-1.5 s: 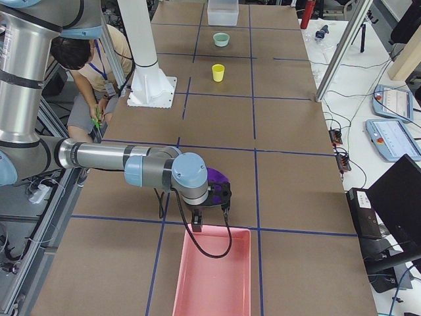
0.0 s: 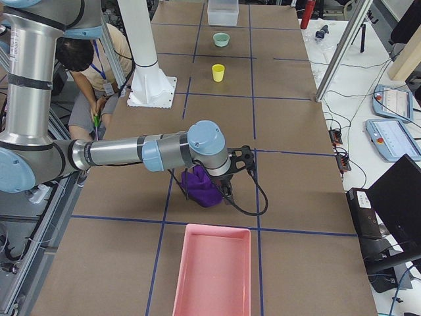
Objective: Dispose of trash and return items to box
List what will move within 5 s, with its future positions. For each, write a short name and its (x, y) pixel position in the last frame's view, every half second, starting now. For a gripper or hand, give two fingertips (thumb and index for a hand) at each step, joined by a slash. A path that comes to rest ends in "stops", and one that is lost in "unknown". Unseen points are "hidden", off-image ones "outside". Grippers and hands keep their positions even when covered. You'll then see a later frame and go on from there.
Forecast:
yellow cup: (218, 72) (218, 72) (218, 72) (218, 72) (218, 72) (218, 72) (218, 72) (223, 61) (231, 45) (239, 28) hidden
left gripper: (229, 204)/(229, 201) (233, 200)/(232, 197) (236, 196)/(236, 193) (237, 195)/(237, 192) (238, 194)/(237, 192) (238, 195)/(237, 193) (238, 196)/(237, 193) (238, 195)/(238, 192) (240, 192)/(239, 190) (241, 190)/(240, 188) (241, 189)/(241, 186)
right gripper: outside outside (234, 41)/(233, 39) (230, 53)/(230, 51) (227, 64)/(226, 62) (224, 67)/(223, 64) (222, 69)/(221, 67) (226, 58)/(225, 55) (233, 41)/(232, 39) (240, 24)/(239, 22) outside
hand on the left: (97, 114)/(94, 118) (81, 91)/(77, 93) (65, 68)/(60, 67) (63, 65)/(57, 64) (67, 67)/(60, 66) (79, 66)/(76, 62) (91, 64)/(93, 58) (89, 66)/(91, 60) (82, 68)/(81, 64) (76, 70)/(71, 67) (74, 71)/(68, 68)

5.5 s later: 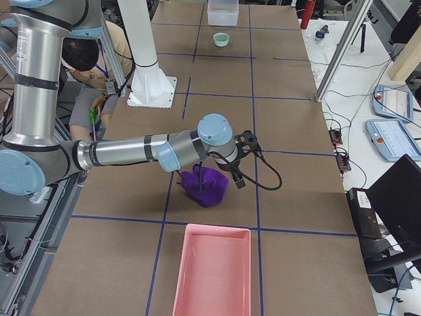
purple cloth: (205, 186) (205, 186) (205, 186) (205, 186) (205, 186) (205, 186) (205, 186) (205, 186) (206, 187) (213, 213) (219, 239)
left gripper: (241, 188)/(241, 185) (241, 188)/(241, 186) (241, 189)/(241, 186) (241, 188)/(241, 185) (241, 185)/(240, 183) (230, 185)/(229, 181) (218, 185)/(217, 180) (211, 184)/(210, 180) (211, 183)/(210, 181) (220, 205)/(220, 203) (229, 227)/(229, 224)
hand on the left: (74, 71)/(68, 68) (83, 86)/(78, 86) (93, 100)/(89, 104) (97, 107)/(93, 112) stops

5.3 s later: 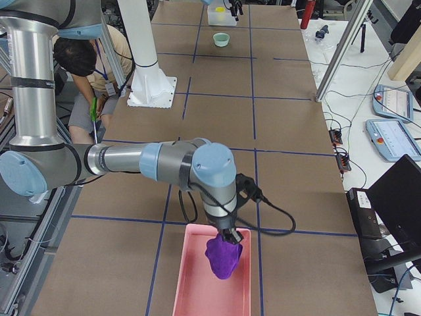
light green bowl: (221, 39) (221, 39) (221, 39) (221, 39) (222, 32) (222, 25) (222, 15) (221, 5) (222, 2) (223, 5) (224, 7)
purple cloth: (223, 255) (216, 270) (209, 285) stops
left gripper: (236, 242)/(235, 239) (239, 237)/(238, 234) (242, 231)/(241, 228) (234, 202)/(233, 199) (232, 202)/(231, 199) (230, 202)/(229, 199) (228, 204)/(227, 201) (226, 205)/(226, 203) (226, 207)/(226, 204) (228, 208)/(227, 205) (229, 209)/(229, 206)
right gripper: (237, 21)/(237, 19) (232, 27)/(231, 25) (226, 34)/(225, 32) (222, 39)/(221, 36) (224, 30)/(223, 28) (226, 22)/(225, 20) outside outside outside outside outside

